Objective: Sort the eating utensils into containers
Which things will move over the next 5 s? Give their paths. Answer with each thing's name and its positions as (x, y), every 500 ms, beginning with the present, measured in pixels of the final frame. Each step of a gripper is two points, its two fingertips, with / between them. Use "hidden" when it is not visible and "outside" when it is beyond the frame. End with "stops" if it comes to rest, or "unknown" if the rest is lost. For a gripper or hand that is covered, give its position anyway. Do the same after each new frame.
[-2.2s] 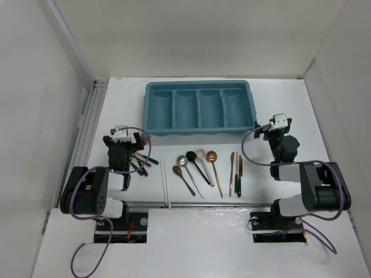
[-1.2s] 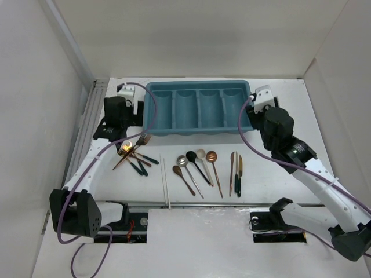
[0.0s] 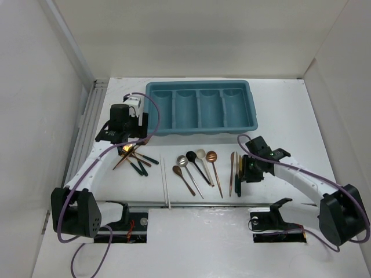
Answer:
gold knife with green handle: (240, 176) (240, 176) (242, 168) (247, 138) (241, 126) (235, 113) stops
gold knife with green handle: (237, 173) (236, 173) (235, 172) (235, 172) (235, 172) (235, 172) (235, 172) (236, 172) (235, 163) (234, 111) (234, 102)
robot's left gripper: (126, 127)/(145, 130) (125, 130)/(144, 132) (122, 127)/(142, 129) (121, 127)/(141, 129) (114, 128)/(134, 129) (114, 127)/(134, 128) (121, 129)/(142, 130) (120, 130)/(140, 131) (119, 130)/(140, 131) (118, 131)/(139, 131) (112, 134)/(133, 133)
robot's right gripper: (240, 181)/(246, 182) (238, 182)/(243, 183) (240, 181)/(240, 181) (248, 138)/(249, 138) (237, 110)/(237, 110) (238, 108)/(249, 107) (231, 179)/(235, 179) (234, 182)/(239, 182) (237, 177)/(237, 177) (230, 138)/(231, 137) (232, 106)/(233, 106)

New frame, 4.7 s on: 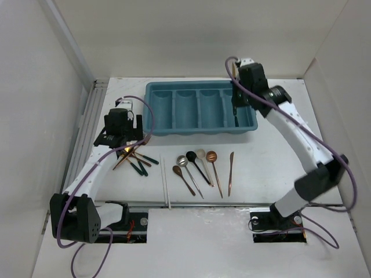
gold knife with green handle: (234, 89) (233, 112) hidden (232, 112) stops
copper knife: (231, 174) (231, 174) (231, 174) (231, 174) (230, 176) (228, 143) (235, 101) (235, 109) (236, 112) stops
robot's left gripper: (117, 132)/(138, 132) (111, 135)/(132, 134) (111, 134)/(132, 133) (113, 134)/(134, 133) (113, 134)/(134, 133) (113, 134)/(134, 133) (112, 135)/(133, 134) (120, 145)/(128, 148) (128, 149)/(131, 151) (130, 150)/(133, 152) (130, 147)/(135, 150)
robot's right gripper: (233, 100)/(234, 100) (230, 114)/(239, 112) (224, 146)/(238, 143) (230, 180)/(239, 179) (232, 180)/(232, 180) (220, 141)/(220, 141) (240, 101)/(240, 101) (230, 105)/(240, 103) (230, 110)/(239, 108) (231, 113)/(240, 110) (234, 112)/(244, 109)

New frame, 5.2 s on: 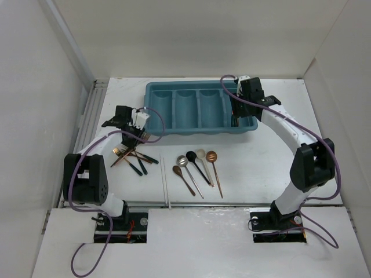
black fork: (127, 150) (127, 150) (127, 151) (127, 146) (125, 115) (156, 107) (164, 112) stops
copper fork: (132, 151) (132, 151) (132, 151) (133, 152) (133, 152) (133, 152) (133, 152) (133, 152) (133, 152) (133, 151) (141, 123)
robot's left gripper: (130, 143)/(135, 146) (126, 146)/(130, 148) (128, 150)/(130, 151) (128, 150)/(130, 151) (125, 113)/(127, 113) (159, 98)/(161, 98) (144, 106)/(152, 106) (128, 153)/(136, 157) (130, 153)/(133, 154) (132, 153)/(133, 153) (128, 124)/(129, 124)
robot's right gripper: (234, 113)/(244, 111) (235, 116)/(245, 113) (236, 117)/(245, 114) (237, 115)/(246, 113) (236, 113)/(245, 111) (238, 111)/(246, 109) (239, 112)/(248, 110) (236, 118)/(246, 116) stops

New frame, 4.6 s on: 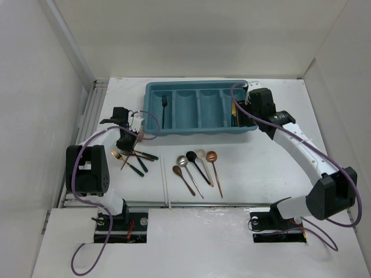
copper fork: (132, 151) (145, 111) (156, 98) (161, 113) stops
copper spoon: (215, 173) (215, 173) (215, 173) (215, 173) (215, 173) (218, 166) (228, 124) (222, 91) (212, 111) stops
robot's left gripper: (131, 152)/(132, 152) (128, 106)/(129, 106) (161, 101)/(162, 101) (154, 102)/(162, 101) (128, 104)/(138, 103) (114, 108)/(125, 105) (112, 108)/(123, 106) (108, 109)/(118, 106) (105, 110)/(115, 107) (106, 110)/(115, 106) (107, 112)/(117, 109)
robot's right gripper: (239, 119)/(250, 117) (237, 117)/(247, 115) (229, 119)/(241, 117) (215, 153)/(227, 148) (212, 174)/(221, 171) (215, 169)/(215, 169) (223, 149)/(223, 149) (220, 86)/(220, 86) (208, 102)/(213, 102) (199, 123)/(204, 120) (201, 163)/(209, 158)

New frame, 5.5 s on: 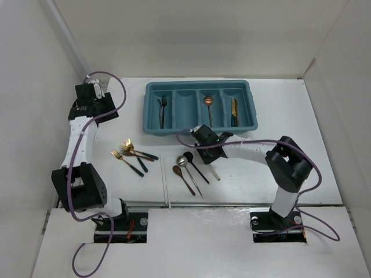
beige spoon: (208, 164) (217, 119) (214, 100) (209, 109) (208, 112) stops
gold fork with green handle: (128, 164) (128, 164) (128, 164) (129, 163) (126, 162) (114, 124) (141, 101) (160, 108) (160, 114) stops
robot's left gripper: (107, 117)/(117, 114) (117, 142)/(126, 138) (125, 167)/(134, 162) (129, 168)/(134, 164) (131, 167)/(133, 166) (108, 137)/(110, 136) (153, 84)/(155, 83) (154, 105)/(159, 105) (126, 147)/(128, 146) (138, 154)/(143, 153) (139, 159)/(144, 158)
robot's right gripper: (206, 161)/(207, 160) (209, 116)/(210, 116) (213, 97)/(214, 97) (202, 103)/(213, 101) (206, 90)/(217, 88) (208, 98)/(219, 95) (213, 101)/(224, 99) (216, 104)/(227, 102) (217, 109)/(229, 107) (220, 109)/(232, 107) (222, 107)/(235, 106)

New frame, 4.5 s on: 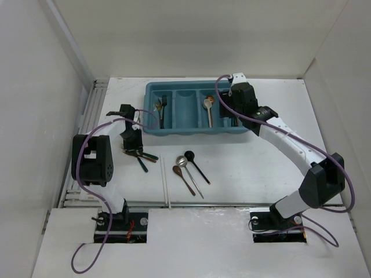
gold fork with green handle: (137, 156) (137, 156) (133, 157) (123, 146) (114, 122) (120, 84) (146, 104) (158, 113) stops
gold fork with green handle: (140, 152) (140, 152) (139, 152) (139, 150) (139, 149) (139, 149) (139, 149) (139, 149) (139, 149) (140, 147) (128, 137)
brown wooden fork: (139, 156) (139, 156) (138, 157) (131, 150) (130, 138) (137, 134) stops
robot's left gripper: (137, 156)/(142, 155) (139, 159)/(144, 158) (137, 163)/(142, 162) (126, 161)/(129, 160) (106, 130)/(109, 130) (124, 87)/(127, 88) (160, 110)/(163, 110) (137, 109)/(143, 108) (131, 150)/(137, 148) (134, 145)/(139, 142) (124, 132)/(126, 132)
robot's right gripper: (220, 108)/(233, 106) (222, 107)/(235, 106) (224, 108)/(236, 106) (224, 108)/(237, 106) (222, 105)/(235, 103) (222, 105)/(235, 103) (223, 105)/(236, 103) (224, 108)/(237, 106) (226, 108)/(239, 106) stops

